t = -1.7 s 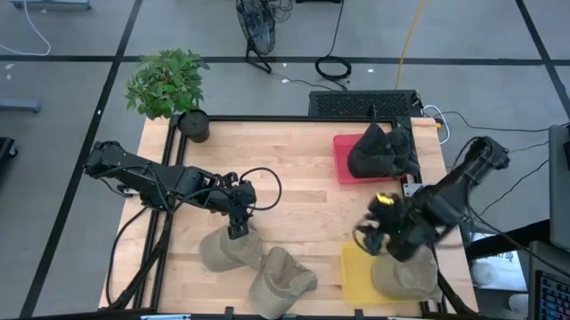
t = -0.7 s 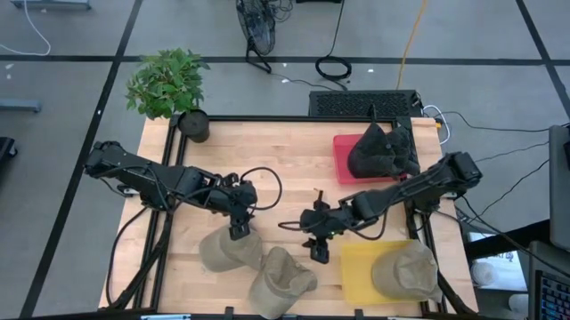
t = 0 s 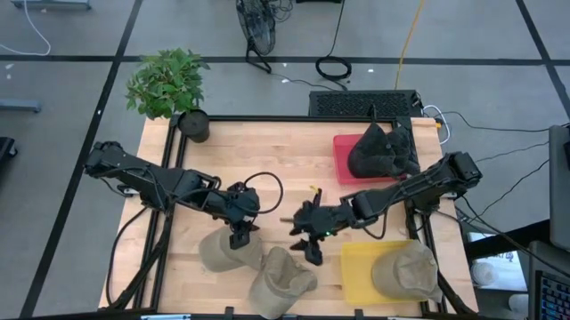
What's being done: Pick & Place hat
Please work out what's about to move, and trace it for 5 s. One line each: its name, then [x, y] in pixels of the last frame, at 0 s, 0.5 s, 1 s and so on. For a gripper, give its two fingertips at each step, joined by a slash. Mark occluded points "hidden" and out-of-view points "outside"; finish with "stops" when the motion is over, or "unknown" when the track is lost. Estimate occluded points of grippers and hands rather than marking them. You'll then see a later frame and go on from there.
robot's left gripper: [258, 217]/[260, 229] [258, 218]/[260, 229] [252, 260]/[251, 271] [254, 261]/[254, 273] [258, 255]/[258, 266] [258, 251]/[259, 262] [256, 255]/[256, 267] [257, 281]/[256, 292] [258, 286]/[260, 296] [285, 302]/[288, 307] [275, 273]/[277, 287]
robot's right gripper: [288, 248]/[288, 235] [308, 260]/[307, 247] [300, 251]/[301, 239] [308, 260]/[307, 248] [302, 279]/[300, 268] [302, 283]/[299, 271] [294, 272]/[293, 261] [289, 229]/[291, 218] [301, 209]/[303, 197] [310, 223]/[309, 210] [311, 222]/[309, 208]

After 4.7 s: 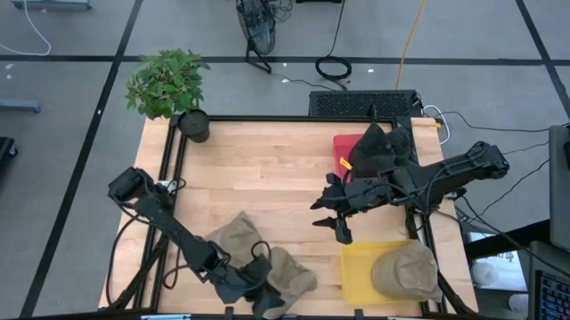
tan cap: [281, 283] [281, 283] [281, 283] [281, 283] [281, 283] [281, 283] [281, 283] [281, 284] [279, 285] [282, 278] [287, 267]
robot's left gripper: [282, 297]/[285, 305] [279, 263]/[279, 277] [256, 261]/[252, 274] [265, 268]/[261, 281] [269, 274]/[264, 287] [273, 274]/[268, 286] [273, 278]/[268, 290] [274, 283]/[269, 295] [270, 285]/[267, 290] [264, 283]/[264, 283] [281, 265]/[281, 265]
robot's right gripper: [311, 224]/[309, 210] [310, 218]/[309, 204] [309, 215]/[309, 201] [308, 211]/[309, 198] [308, 211]/[309, 198] [308, 211]/[309, 198] [308, 211]/[308, 198] [308, 211]/[308, 198] [308, 211]/[308, 198] [308, 210]/[308, 197] [315, 223]/[316, 211]

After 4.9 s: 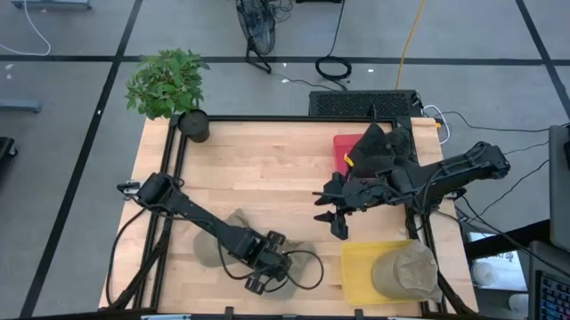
tan cap: [286, 268] [292, 260] [299, 252] [303, 246] [301, 247] [303, 246] [302, 238] [302, 225] [319, 190] [346, 190] [361, 213]
robot's left gripper: [275, 268]/[275, 268] [285, 260]/[285, 260] [292, 251]/[291, 252] [296, 244]/[296, 244] [298, 240]/[298, 240] [298, 241]/[298, 241] [297, 237]/[297, 239] [299, 223]/[299, 234] [283, 217]/[285, 230] [279, 214]/[281, 226] [275, 212]/[276, 225]
robot's right gripper: [312, 218]/[313, 206] [313, 240]/[311, 228] [313, 242]/[309, 230] [313, 246]/[310, 234] [308, 258]/[304, 247] [305, 248]/[305, 248] [300, 236]/[300, 236] [300, 231]/[300, 231] [315, 184]/[315, 184] [355, 185]/[355, 185] [372, 226]/[372, 226]

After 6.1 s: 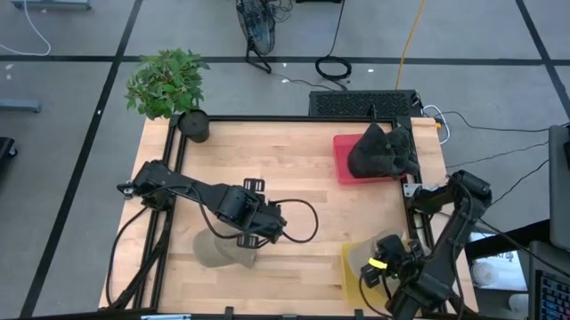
tan cap: [377, 257] [390, 265] [387, 258] [387, 260] [376, 263] [377, 258] [383, 253] [378, 242] [365, 225] [351, 208] [349, 194]
tan cap: [406, 272] [406, 272] [406, 270] [404, 264] [400, 265] [400, 262] stops
yellow tray: [382, 272] [382, 272] [382, 270] [382, 266] [381, 267] [379, 261] [378, 256] stops
robot's left gripper: [258, 205]/[257, 218] [247, 207]/[246, 219] [249, 209]/[249, 220] [243, 206]/[243, 217] [241, 203]/[241, 215] [241, 201]/[240, 212] [241, 200]/[240, 212] [241, 198]/[241, 209] [245, 199]/[245, 210] [246, 201]/[247, 212] [267, 199]/[274, 207]
robot's right gripper: [377, 252]/[377, 252] [394, 268]/[394, 268] [385, 255]/[385, 255] [382, 263]/[382, 263] [372, 267]/[372, 267] [372, 261]/[372, 261] [386, 252]/[386, 252] [385, 253]/[385, 253] [370, 243]/[370, 243] [356, 215]/[356, 215] [352, 199]/[352, 199]

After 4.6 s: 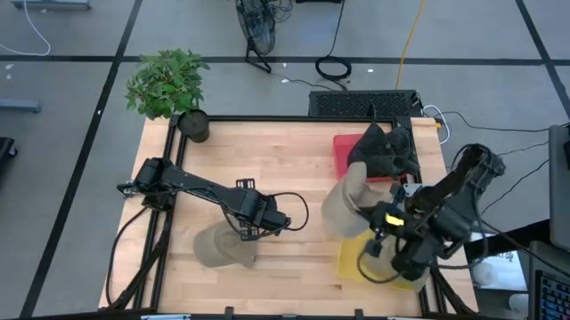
tan cap: [350, 204] [348, 192] [347, 176] [344, 162] [339, 164] [334, 172] [333, 191] [336, 198] [336, 198] [336, 198] [338, 184]
robot's left gripper: [246, 202]/[247, 213] [286, 188]/[295, 195] [313, 169]/[316, 166] [309, 174]/[309, 170] [309, 165]/[309, 161] [309, 162]/[309, 162] [312, 181]/[312, 181] [311, 191]/[311, 191] [306, 180]/[306, 180] [303, 189]/[303, 189] [308, 177]/[308, 177]
robot's right gripper: [354, 208]/[354, 208] [352, 198]/[352, 198] [348, 177]/[348, 177] [347, 165]/[347, 165] [334, 165]/[334, 165] [329, 167]/[329, 167] [332, 190]/[337, 183] [358, 188]/[362, 182] [365, 197]/[369, 190] [361, 197]/[364, 188] [355, 197]/[358, 188]

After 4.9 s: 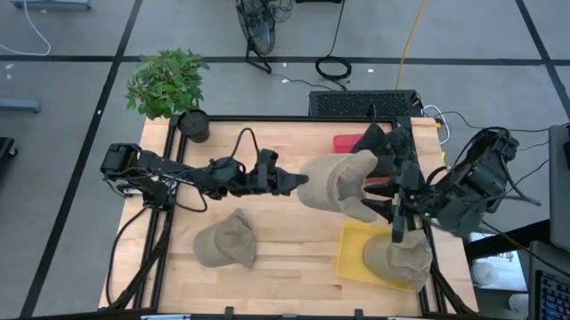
tan cap: [338, 184] [338, 185] [339, 184] [340, 182] [341, 181] [341, 180] [342, 179] [343, 177] [343, 179] [342, 185] [352, 222]
robot's left gripper: [308, 179]/[308, 179] [308, 178]/[308, 177] [309, 181]/[309, 180] [309, 178]/[309, 178] [314, 176]/[314, 176] [315, 176]/[315, 176] [316, 177]/[315, 177] [316, 176]/[316, 176] [316, 178]/[315, 178] [286, 142]/[287, 143] [263, 130]/[264, 131]
robot's right gripper: [359, 199]/[362, 190] [335, 197]/[339, 188] [340, 190]/[343, 182] [338, 191]/[342, 183] [329, 194]/[333, 186] [326, 190]/[330, 182] [328, 187]/[329, 184] [328, 187]/[329, 185] [328, 188]/[329, 186] [332, 200]/[333, 199] [335, 241]/[335, 240]

